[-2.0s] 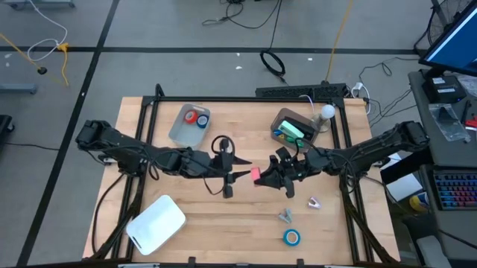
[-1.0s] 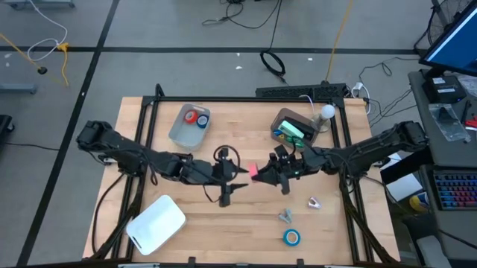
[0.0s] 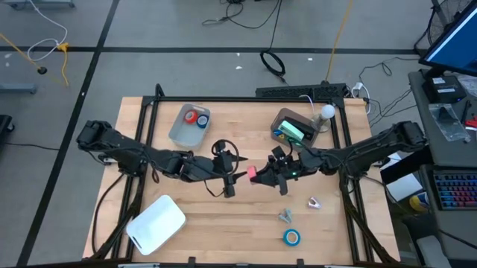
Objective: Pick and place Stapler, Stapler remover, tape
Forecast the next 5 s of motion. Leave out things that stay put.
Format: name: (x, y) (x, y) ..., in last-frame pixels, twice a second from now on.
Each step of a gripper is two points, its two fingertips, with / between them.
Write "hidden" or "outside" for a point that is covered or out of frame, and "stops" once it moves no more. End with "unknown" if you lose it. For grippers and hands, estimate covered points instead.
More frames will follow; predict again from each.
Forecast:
pink tape roll: (252, 173) (247, 173) (237, 177) (209, 179) hidden hidden (180, 162) (191, 130) (195, 124) (195, 130) hidden
robot's left gripper: (248, 159)/(251, 171) (249, 160)/(251, 168) (236, 163)/(237, 165) (196, 181)/(197, 182) (159, 197)/(161, 198) (155, 190)/(156, 191) (166, 146)/(167, 147) (179, 118)/(181, 119) (185, 122)/(187, 123) (190, 129)/(191, 130) (189, 128)/(193, 132)
robot's right gripper: (250, 180)/(250, 179) (247, 178)/(247, 177) (250, 190)/(250, 187) (254, 196)/(252, 192) stops

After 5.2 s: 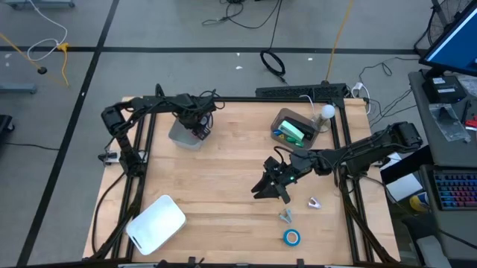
light blue tape roll: (291, 237) (291, 237) (291, 237) (291, 237) (291, 237) (291, 237) (291, 237) (291, 237) (283, 227) (268, 210) (255, 181)
robot's left gripper: (188, 127)/(194, 132) (185, 119)/(192, 124) (198, 127)/(203, 134) (210, 144)/(212, 153) (211, 153)/(213, 161) (211, 153)/(213, 162) (211, 153)/(213, 162) (211, 153)/(213, 162) (211, 153)/(213, 162) (212, 160)/(213, 169) (223, 159)/(222, 170)
robot's right gripper: (254, 196)/(252, 192) (254, 197)/(252, 192) (273, 220)/(271, 216) (294, 236)/(295, 231) (301, 234)/(305, 231) (299, 234)/(305, 231) (296, 237)/(301, 234) (296, 237)/(302, 234) (296, 235)/(300, 232) (283, 237)/(283, 236) (253, 176)/(254, 175)

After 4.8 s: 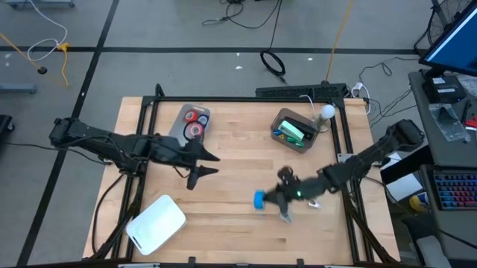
light blue tape roll: (259, 199) (249, 154) (248, 150) (247, 149) (244, 158) (221, 149) (199, 136) hidden hidden hidden hidden
robot's left gripper: (220, 161)/(220, 171) (230, 154)/(230, 165) (243, 148)/(244, 158) (248, 152)/(249, 161) (249, 164)/(249, 166) (229, 164)/(229, 166) (191, 132)/(192, 133) (187, 132)/(188, 133) (187, 137)/(188, 138) stops
robot's right gripper: (260, 199)/(261, 198) (250, 151)/(250, 150) (248, 146)/(248, 145) (247, 145)/(247, 143) (246, 149)/(246, 147) (254, 179)/(253, 173) (256, 183)/(255, 176) stops

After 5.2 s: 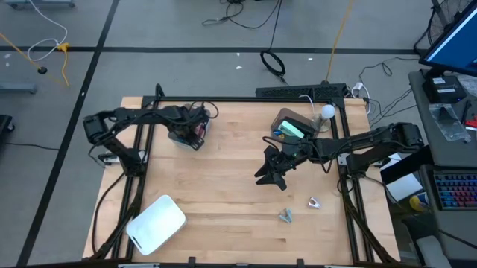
purple staple remover: (315, 203) (315, 203) (315, 203) (315, 203) (315, 203) (315, 203) (315, 203) (313, 204) (311, 204) (308, 205) (291, 194)
robot's left gripper: (185, 137)/(190, 141) (182, 124)/(188, 128) (191, 132)/(194, 135) (216, 140)/(217, 144) (217, 144)/(218, 149) (217, 143)/(218, 147) (217, 140)/(218, 145) (217, 141)/(218, 145) (217, 141)/(218, 145) (217, 141)/(218, 145) (232, 152)/(232, 156)
robot's right gripper: (256, 183)/(255, 176) (256, 183)/(255, 177) (256, 183)/(256, 177) (304, 201)/(307, 196) (317, 198)/(320, 192) (318, 206)/(322, 199) (314, 201)/(319, 195) (315, 201)/(319, 196) (314, 201)/(315, 198) (310, 202)/(311, 201) (281, 185)/(281, 185)

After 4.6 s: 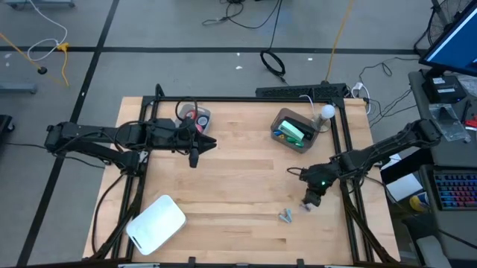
purple staple remover: (307, 205) (287, 192) (271, 178) (266, 168) (266, 169) (267, 171) (267, 169) (266, 167) (266, 164) stops
robot's left gripper: (217, 141)/(218, 145) (238, 156)/(238, 160) (255, 163)/(254, 167) (263, 168)/(263, 171) (263, 170)/(262, 174) (262, 168)/(262, 171) (263, 166)/(263, 169) (263, 164)/(263, 167) (265, 163)/(265, 167) (264, 162)/(264, 165) (264, 160)/(265, 163)
robot's right gripper: (305, 203)/(305, 203) (280, 180)/(279, 180) (270, 174)/(270, 174) (268, 164)/(268, 163) (269, 166)/(268, 166) (269, 167)/(269, 167) (268, 166)/(268, 166) (268, 161)/(267, 161) stops

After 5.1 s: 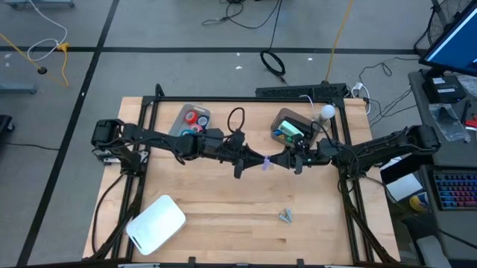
purple staple remover: (266, 163) (266, 162) (265, 162) (255, 165) (224, 175) (177, 214) hidden hidden hidden hidden hidden
robot's left gripper: (264, 159)/(265, 162) (265, 160)/(265, 160) (265, 159)/(265, 159) (256, 162)/(256, 162) (227, 169)/(227, 169) (183, 213)/(183, 213) (157, 232)/(157, 232) (154, 228)/(154, 228) (154, 226)/(154, 226) (154, 228)/(157, 231) (149, 228)/(153, 232)

